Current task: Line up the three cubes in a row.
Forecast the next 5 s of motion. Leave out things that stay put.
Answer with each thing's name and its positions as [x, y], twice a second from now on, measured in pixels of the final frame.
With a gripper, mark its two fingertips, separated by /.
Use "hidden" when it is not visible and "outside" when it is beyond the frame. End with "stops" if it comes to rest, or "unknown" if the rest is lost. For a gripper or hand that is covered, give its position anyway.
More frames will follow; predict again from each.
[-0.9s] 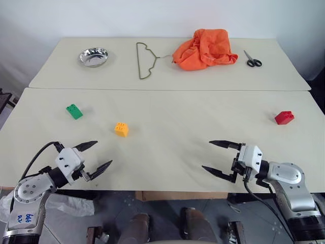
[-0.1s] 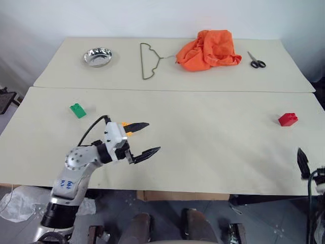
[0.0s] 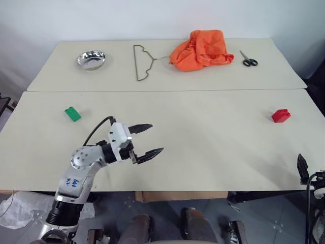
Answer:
red toy block: [281, 116] [281, 116] [282, 116] [250, 112] [199, 144] [187, 151] stops
left gripper: [153, 126]/[164, 148] [157, 125]/[168, 148] [156, 126]/[166, 148] [152, 126]/[163, 149] [144, 131]/[155, 153] [134, 130]/[148, 152] [55, 152]/[80, 157] [32, 144]/[60, 143] [54, 120]/[78, 118] [64, 112]/[84, 108] [69, 110]/[82, 106]
right gripper: [324, 150]/[300, 154] [305, 108]/[280, 111] [290, 111]/[274, 115] [255, 108]/[246, 115] [200, 137]/[198, 148] [184, 141]/[185, 159] [201, 133]/[197, 158] [212, 127]/[203, 154] [207, 129]/[199, 156] [204, 132]/[197, 159] [204, 132]/[197, 158]

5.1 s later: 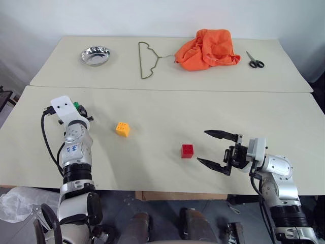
green toy block: [76, 109] [69, 100] [158, 149] [160, 150] [157, 150] [158, 150] [160, 150] [159, 150] [159, 150] [160, 150] [156, 150]
yellow toy block: [122, 129] [121, 130] [121, 130] [120, 131] [119, 131] [120, 130] [123, 129] [122, 130] [122, 130] [119, 140] [133, 150]
left gripper: [71, 110]/[81, 106] [57, 98]/[73, 99] [159, 143]/[160, 154] [161, 143]/[161, 155] [152, 132]/[153, 154] [87, 125]/[103, 139] [65, 141]/[88, 148] [99, 129]/[119, 134] [115, 129]/[129, 130] [118, 134]/[124, 146] [134, 144]/[136, 157]
right gripper: [204, 132]/[197, 158] [208, 131]/[200, 156] [219, 138]/[212, 164] [220, 141]/[213, 167] [217, 142]/[212, 169] [208, 136]/[205, 165] [203, 132]/[199, 162] [207, 137]/[203, 166] [210, 141]/[205, 169] [211, 138]/[205, 166] [213, 140]/[208, 168]

